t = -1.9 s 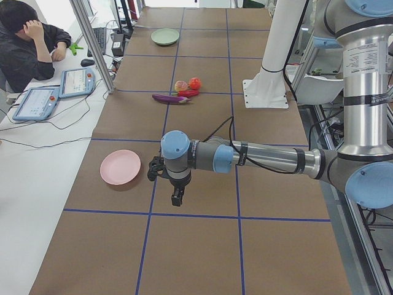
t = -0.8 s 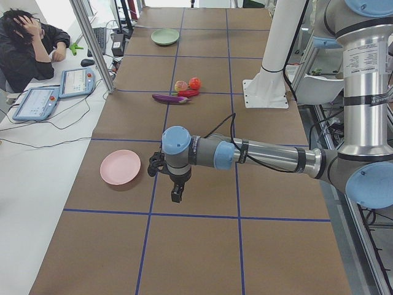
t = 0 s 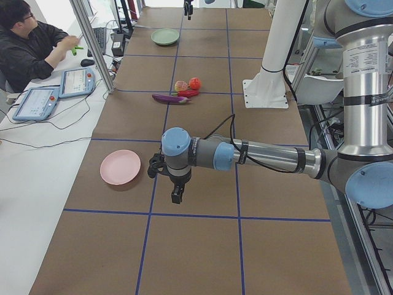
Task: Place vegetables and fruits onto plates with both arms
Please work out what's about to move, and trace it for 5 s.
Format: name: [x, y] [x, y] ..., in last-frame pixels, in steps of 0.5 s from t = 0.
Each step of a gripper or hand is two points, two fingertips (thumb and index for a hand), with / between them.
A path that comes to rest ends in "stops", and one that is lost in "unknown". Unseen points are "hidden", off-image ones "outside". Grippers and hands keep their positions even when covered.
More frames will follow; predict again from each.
red round fruit: [195, 84] [195, 84] [195, 84] [195, 84] [195, 84] [195, 84] [195, 84] [184, 68] [173, 51] [167, 38] [167, 37]
human hand on the left: [75, 45]/[80, 41] [85, 57]/[89, 53] [90, 63]/[95, 59] stops
human hand on the right: outside [52, 55]/[53, 60] [52, 55]/[54, 59] [53, 52]/[55, 55] [58, 47]/[62, 50] [77, 39]/[82, 41] [95, 31]/[103, 32] stops
robot's right gripper: [188, 22]/[185, 18] [184, 38]/[183, 35] [187, 63]/[187, 57] [192, 77]/[192, 69] [192, 84]/[193, 76] [193, 87]/[193, 78] [193, 87]/[193, 80] [185, 74]/[184, 68] [173, 52]/[172, 46] [164, 40]/[163, 35] [165, 38]/[163, 33]

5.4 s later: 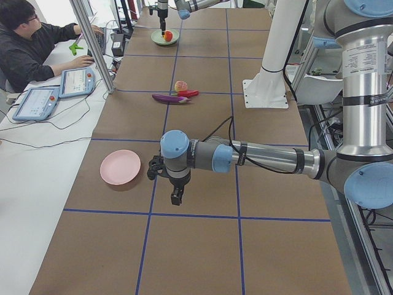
yellow-pink peach: [181, 87] [181, 87] [181, 87] [181, 87] [181, 87] [181, 87] [181, 87] [171, 72] [163, 57] [164, 45] [165, 33]
human hand on the right: [95, 31]/[103, 32] [95, 32]/[103, 33] [94, 31]/[102, 32] [94, 31]/[102, 32] [94, 31]/[101, 31] [94, 31]/[101, 31] [94, 31]/[101, 32] [92, 32]/[99, 33] [89, 34]/[97, 35] [80, 40]/[87, 41] [71, 47]/[77, 48]
robot's right gripper: [163, 37]/[162, 32] [162, 54]/[162, 49] [167, 75]/[168, 68] [174, 85]/[176, 76] [177, 88]/[178, 79] [178, 90]/[179, 80] [178, 90]/[179, 81] [173, 84]/[174, 77] [161, 58]/[160, 52] [159, 31]/[157, 26] [164, 27]/[162, 23]

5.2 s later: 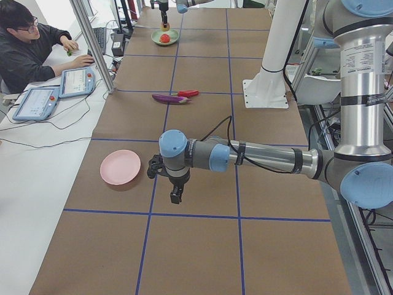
yellow-pink peach: [165, 27] [172, 34] stops
human hand on the left: [90, 63]/[95, 59] [90, 63]/[95, 59] [90, 63]/[95, 59] [90, 63]/[95, 59] [84, 58]/[90, 56] [79, 53]/[85, 52] [73, 48]/[80, 49] stops
robot's left gripper: [179, 200]/[185, 181] [179, 200]/[185, 180] [179, 199]/[185, 180] [175, 196]/[182, 176] [156, 179]/[166, 161] [152, 146]/[157, 130] [159, 120]/[164, 106] [165, 105]/[169, 94] [166, 104]/[169, 94] stops
robot's right gripper: [165, 29]/[164, 25] [167, 30]/[166, 25] [173, 17]/[172, 12] [188, 8]/[188, 4] [194, 7]/[194, 2] stops

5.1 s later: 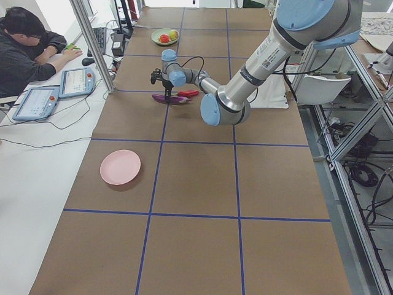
purple eggplant: [170, 99] [162, 98] [145, 111] [128, 135] [124, 149] [120, 164] [118, 172] stops
red chili pepper: [187, 93] [187, 93] [187, 93] [187, 93] [187, 93] [187, 93] [187, 93] [187, 93] [186, 93] [185, 92] [170, 90]
robot's left gripper: [168, 103]/[169, 96] [165, 101]/[166, 97] [144, 110]/[146, 106] [118, 147]/[122, 143] [115, 169]/[121, 162] [116, 157]/[125, 145] [138, 122]/[142, 110] [173, 100]/[172, 89] [190, 98]/[189, 88] [191, 95]/[190, 91] [180, 90]/[180, 87]

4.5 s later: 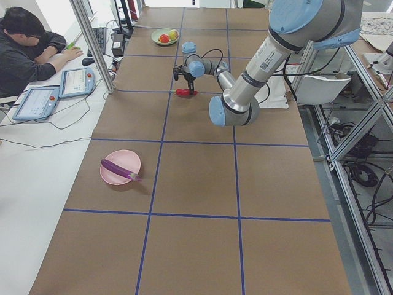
red chili pepper: [185, 92] [170, 90] [156, 102] [143, 126] [130, 151] [123, 163] stops
robot's left gripper: [191, 95]/[190, 91] [180, 90]/[180, 87] [150, 109]/[152, 106] [128, 153]/[131, 149] [124, 166]/[131, 158] [126, 159]/[135, 144] [145, 168]/[152, 151] [170, 201]/[177, 181] [179, 212]/[184, 190] [178, 210]/[183, 189] [178, 208]/[184, 186]

